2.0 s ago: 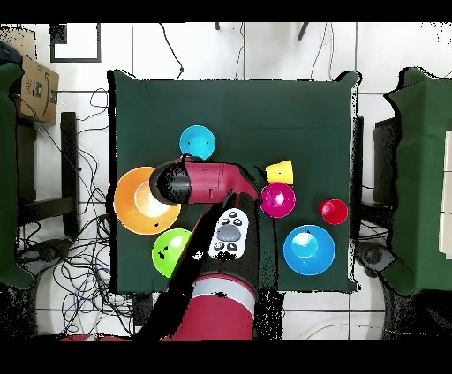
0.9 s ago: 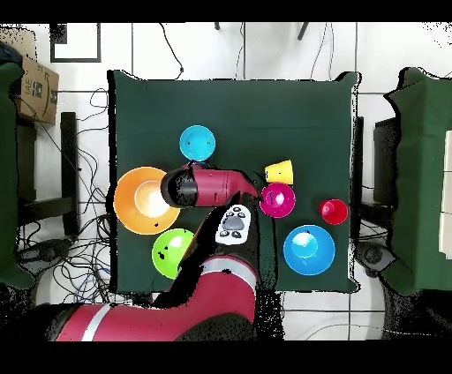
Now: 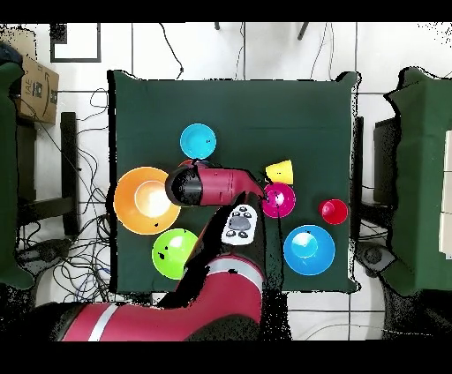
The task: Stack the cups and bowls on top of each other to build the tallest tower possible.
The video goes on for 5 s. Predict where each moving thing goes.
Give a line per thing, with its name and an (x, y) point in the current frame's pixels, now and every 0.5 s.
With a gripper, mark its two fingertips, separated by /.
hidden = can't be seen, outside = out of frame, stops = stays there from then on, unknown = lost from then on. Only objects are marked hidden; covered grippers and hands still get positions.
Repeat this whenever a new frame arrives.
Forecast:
gripper: (212, 165)/(223, 171) (209, 160)/(221, 166) (209, 157)/(221, 163) (208, 157)/(220, 164) (206, 159)/(218, 166) (206, 166)/(218, 172) (207, 175)/(218, 181) (207, 171)/(218, 177) (208, 168)/(217, 172) stops

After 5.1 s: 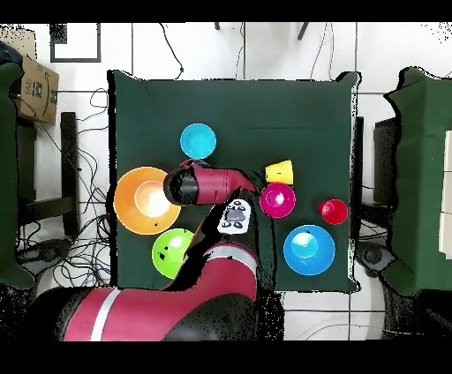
small light blue bowl: (198, 141) (204, 127) stops
small red-orange bowl: (194, 177) (199, 161) (201, 155) (185, 153) (151, 161) (133, 174) (153, 171) (159, 178) (153, 187) (150, 192) (153, 192)
yellow cup: hidden (200, 158) (203, 151) (188, 147) (154, 156) (137, 170) (154, 169) (160, 176) (154, 184) (149, 186) (153, 188)
gripper: (209, 168)/(215, 171) (219, 166)/(219, 166) (229, 162)/(229, 162) (211, 157)/(211, 157) (169, 165)/(169, 165) (160, 176)/(160, 176) (177, 174)/(177, 174) (182, 183)/(182, 183) (170, 192)/(170, 192) (166, 194)/(166, 194) (172, 193)/(172, 193)

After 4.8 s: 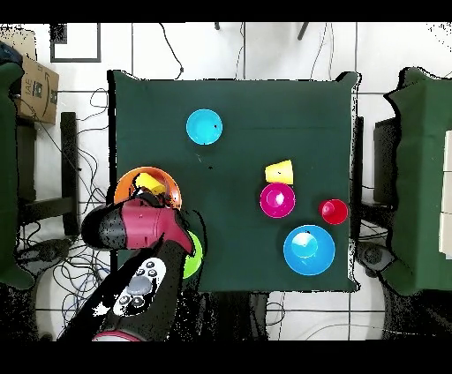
large orange bowl: (147, 200) (150, 196) (155, 195) stops
small red-orange bowl: (151, 192) (156, 193) (161, 194) stops
yellow cup: (150, 186) (157, 190) (162, 195) (163, 197) stops
gripper: (168, 194)/(168, 194) (175, 195)/(175, 195) (175, 199)/(180, 202) (171, 197)/(182, 204) (168, 197)/(179, 204) (166, 189)/(178, 197) (174, 183)/(186, 193) (209, 177)/(219, 189) (243, 175)/(253, 187) (246, 179)/(256, 189) (255, 184)/(264, 194)

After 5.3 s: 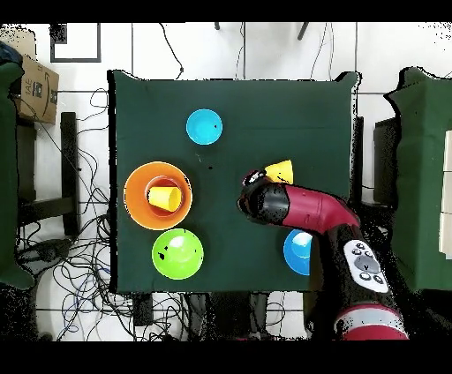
gripper: (259, 179)/(269, 188) (252, 161)/(263, 170) (244, 157)/(255, 166) (234, 161)/(246, 170) (236, 163)/(247, 171) (262, 167)/(273, 176) (264, 173)/(276, 181) (251, 178)/(263, 186) (246, 183)/(257, 189) (249, 179)/(260, 186) (258, 166)/(270, 173)

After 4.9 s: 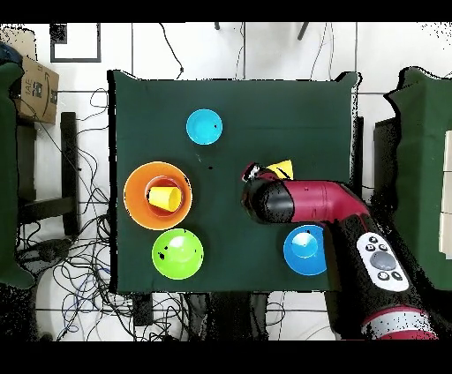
magenta cup: hidden hidden hidden hidden (278, 200) (278, 200) (274, 206) (271, 214) (275, 215) (282, 215) (282, 215)
gripper: (257, 168)/(269, 175) (257, 167)/(269, 174) (253, 173)/(265, 179) (255, 177)/(267, 184) (259, 179)/(271, 186) (258, 188)/(270, 194) (255, 200)/(266, 206) (255, 202)/(266, 208) (268, 203)/(270, 204) (271, 207)/(272, 207) (271, 205)/(271, 205)

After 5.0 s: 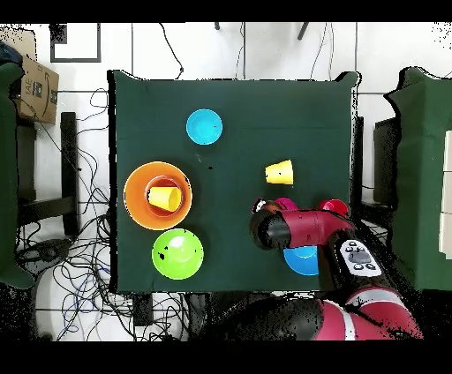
magenta cup: (282, 215) (275, 203) (264, 195) (219, 192) (186, 195) (167, 198) (166, 195) (157, 178) (153, 176) stops
gripper: (271, 205)/(271, 205) (263, 192)/(263, 192) (251, 182)/(251, 182) (205, 179)/(205, 179) (171, 183)/(171, 183) (155, 188)/(155, 188) (154, 181)/(154, 181) (156, 174)/(169, 183) (162, 175)/(174, 184) (171, 169)/(183, 179) (214, 153)/(225, 166)

